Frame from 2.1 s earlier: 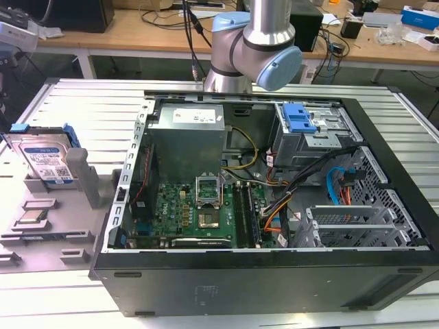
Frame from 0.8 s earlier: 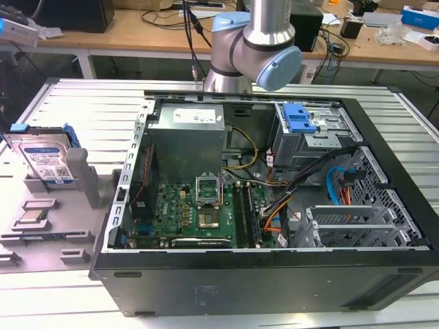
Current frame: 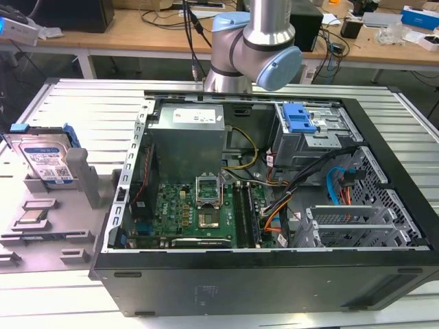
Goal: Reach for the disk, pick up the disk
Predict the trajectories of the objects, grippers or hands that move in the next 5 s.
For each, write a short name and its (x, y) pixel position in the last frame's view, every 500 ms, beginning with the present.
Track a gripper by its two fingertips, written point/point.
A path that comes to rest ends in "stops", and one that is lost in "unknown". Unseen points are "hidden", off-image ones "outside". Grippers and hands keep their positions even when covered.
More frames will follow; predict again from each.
gripper: (6, 137)/(6, 137) (6, 136)/(6, 137) (10, 130)/(2, 143) (11, 126)/outside (13, 124)/(2, 142) (16, 119)/(6, 136) (21, 112)/(11, 129) (23, 114)/(13, 131) (25, 120)/(16, 137) (26, 126)/(16, 143) (31, 133)/(22, 150)

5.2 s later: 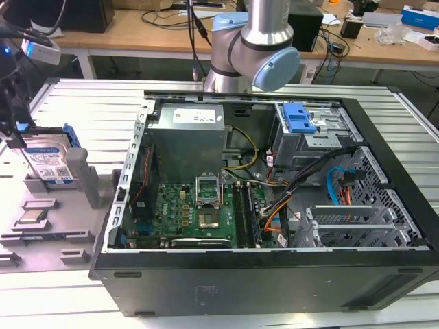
hard disk in blue caddy: (49, 158) (49, 158) (49, 158) (49, 158) (50, 157) (50, 157) (50, 156) (49, 155) (48, 153) (47, 149) (45, 144)
gripper: (32, 135)/(24, 152) (36, 140)/(27, 157) (38, 143)/(30, 161) (37, 145)/(31, 160) (37, 147)/(32, 158) (37, 148)/(32, 158) (37, 148)/(32, 158) (37, 147)/(32, 158) (34, 143)/(29, 154) (32, 140)/(27, 150) (30, 135)/(25, 146)

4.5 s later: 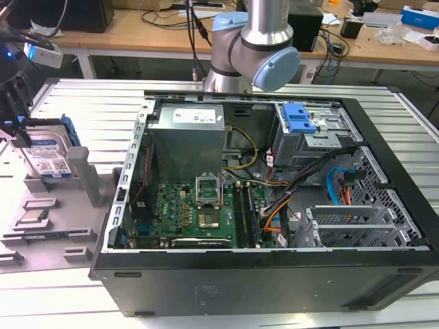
hard disk in blue caddy: (47, 149) (45, 144) (43, 139) (41, 134) (38, 127) (36, 121) (33, 115) (31, 108) (28, 99) (25, 92) (23, 85)
gripper: (32, 140)/(27, 150) (30, 135)/(25, 146) (27, 129)/(21, 139) (24, 122)/(18, 133) (20, 115)/(14, 125) (17, 108)/(11, 118) (13, 99)/(6, 109) (10, 92)/(3, 102) (6, 85)/outside (2, 76)/outside outside

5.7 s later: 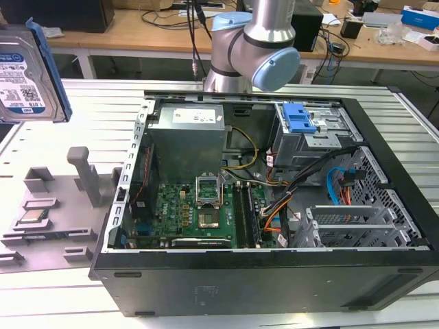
hard disk in blue caddy: (17, 73) (13, 62) (9, 52) (8, 47) (9, 47) (17, 47) (32, 48) (57, 49) (78, 50) (96, 50) (114, 51)
gripper: outside outside outside outside outside outside (2, 30)/outside (38, 31)/(31, 39) (51, 31)/(45, 39) (74, 32)/(69, 40) (95, 32)/(91, 40)

